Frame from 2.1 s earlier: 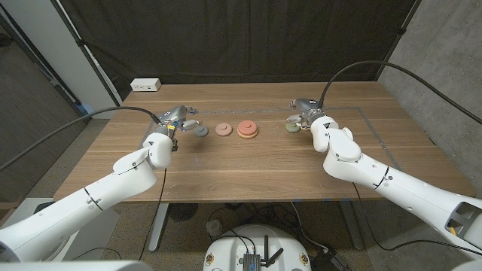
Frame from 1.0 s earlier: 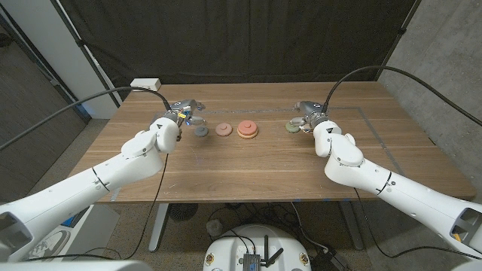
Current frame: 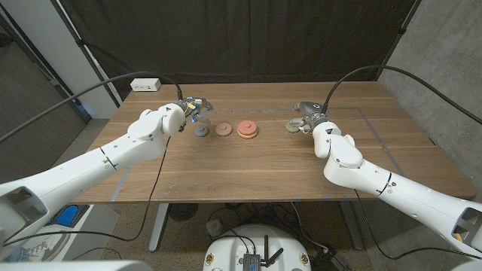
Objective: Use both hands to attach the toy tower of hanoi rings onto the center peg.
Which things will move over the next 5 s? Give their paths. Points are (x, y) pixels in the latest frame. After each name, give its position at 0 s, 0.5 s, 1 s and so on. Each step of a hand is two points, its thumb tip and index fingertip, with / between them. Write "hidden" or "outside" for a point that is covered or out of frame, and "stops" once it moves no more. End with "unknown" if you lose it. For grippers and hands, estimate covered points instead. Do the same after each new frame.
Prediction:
left robot hand: (209, 124)/(212, 109) (214, 127)/(217, 111) (218, 130)/(221, 114) (219, 132)/(223, 117) (221, 134)/(226, 120) (223, 137)/(228, 122) (225, 137)/(228, 123) stops

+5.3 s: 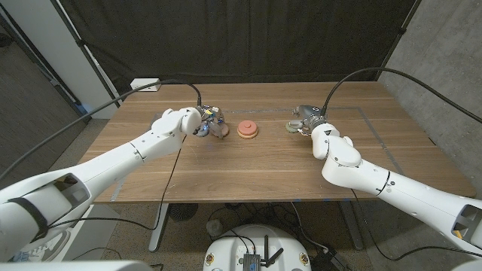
dusty pink ring: (221, 129) (219, 127) (218, 122) (219, 117) (222, 114) (228, 112) (235, 114) (242, 116) (245, 119) (248, 121) (248, 122)
left robot hand: (221, 138)/(223, 123) (220, 134)/(221, 120) (218, 129)/(220, 115) (219, 123)/(221, 110) (221, 119)/(224, 106) (227, 118)/(231, 105) (233, 120)/(238, 106) (240, 122)/(245, 108) (243, 125)/(248, 111) (246, 127)/(251, 114) (246, 128)/(251, 115)
right robot hand: (288, 125)/(293, 113) (289, 125)/(294, 113) (290, 126)/(294, 114) (291, 126)/(296, 114) (293, 126)/(297, 114) (294, 125)/(298, 114) (295, 125)/(300, 114) stops

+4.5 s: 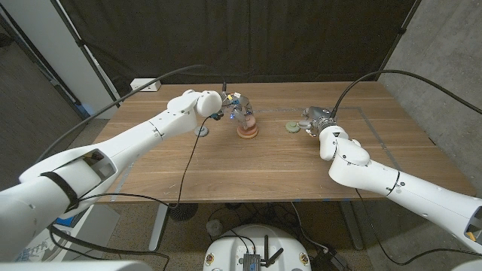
left robot hand: (246, 127)/(251, 114) (246, 128)/(251, 115) (246, 130)/(251, 115) (246, 130)/(251, 116) (246, 130)/(251, 116) (246, 131)/(251, 116) (246, 131)/(251, 116) (246, 131)/(251, 116) (244, 129)/(249, 116) (242, 128)/(247, 115) (238, 129)/(240, 115)

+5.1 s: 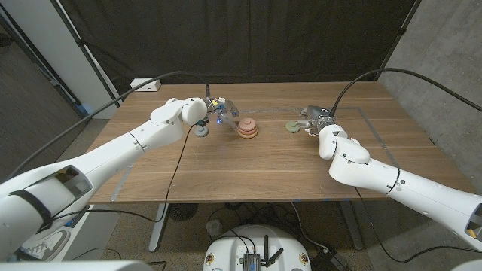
left robot hand: (237, 129)/(238, 115) (226, 127)/(225, 114) (214, 124)/(215, 112) (207, 124)/(208, 112) (205, 125)/(204, 112) (204, 126)/(202, 113) (205, 126)/(202, 114) (204, 127)/(202, 114) stops
right robot hand: (296, 123)/(300, 113) (293, 123)/(297, 112) (291, 122)/(294, 111) (292, 122)/(296, 111) (292, 123)/(296, 112) (293, 124)/(296, 113) (291, 124)/(294, 112) stops

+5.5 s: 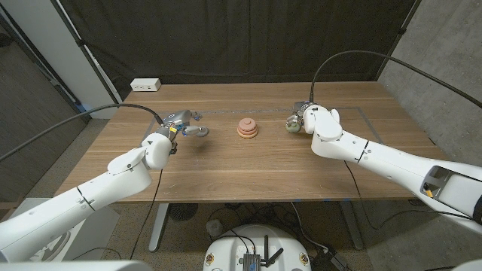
green ring: (293, 127) (293, 127) (293, 127) (293, 127) (292, 126) (292, 126) (291, 126) (290, 126) (289, 124) (289, 120) (286, 117)
robot's right hand: (295, 121) (294, 123) (295, 124) (295, 127) (297, 129) (296, 131) (295, 132) (294, 130) (294, 126) (293, 122) (292, 119)

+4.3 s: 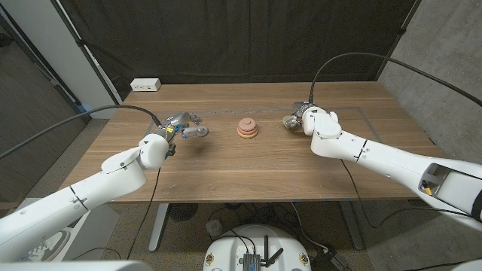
green ring: (289, 121) (288, 117) (284, 116) (278, 115) (270, 114) (263, 113) (258, 113) (254, 114) (250, 114) stops
right robot hand: (286, 126)/(292, 114) (285, 122)/(291, 110) (282, 121)/(287, 108) (277, 119)/(281, 107) (270, 118)/(273, 106) (264, 118)/(266, 105) (260, 118)/(261, 105) (255, 118)/(256, 105) (251, 119)/(252, 106) stops

